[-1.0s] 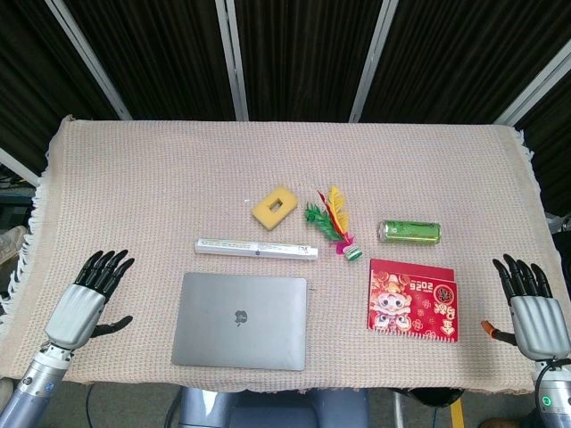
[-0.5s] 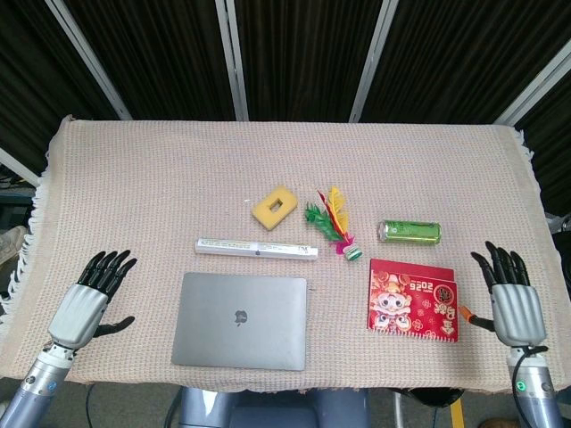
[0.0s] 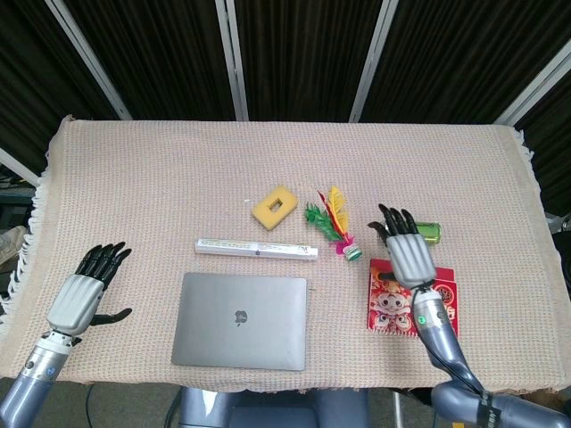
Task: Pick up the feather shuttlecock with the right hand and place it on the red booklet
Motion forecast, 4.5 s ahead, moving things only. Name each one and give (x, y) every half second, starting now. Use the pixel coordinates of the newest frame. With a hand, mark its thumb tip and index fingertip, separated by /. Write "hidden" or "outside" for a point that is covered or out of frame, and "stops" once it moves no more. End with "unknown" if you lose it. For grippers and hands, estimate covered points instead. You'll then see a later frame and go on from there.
colorful feather shuttlecock: (334, 223) (334, 223) (334, 223) (334, 223) (334, 223) (333, 223) (332, 220) (346, 221) (361, 231) (370, 239)
left robot hand: (131, 309)/(131, 250) (129, 304)/(129, 243) (131, 302)/(131, 242) (132, 304)/(132, 244) (130, 305)/(130, 244) (130, 304)/(130, 243) (133, 309)/(134, 248) (137, 314)/(140, 253) (140, 317)/(145, 256) (142, 319)/(148, 258)
right robot hand: (373, 273)/(368, 225) (335, 243)/(330, 200) (338, 237)/(332, 190) (333, 237)/(329, 190) (332, 241)/(328, 200) (330, 239)/(331, 211) (326, 237)/(331, 211) (343, 236)/(342, 217) (356, 243)/(357, 226) (367, 249)/(375, 230)

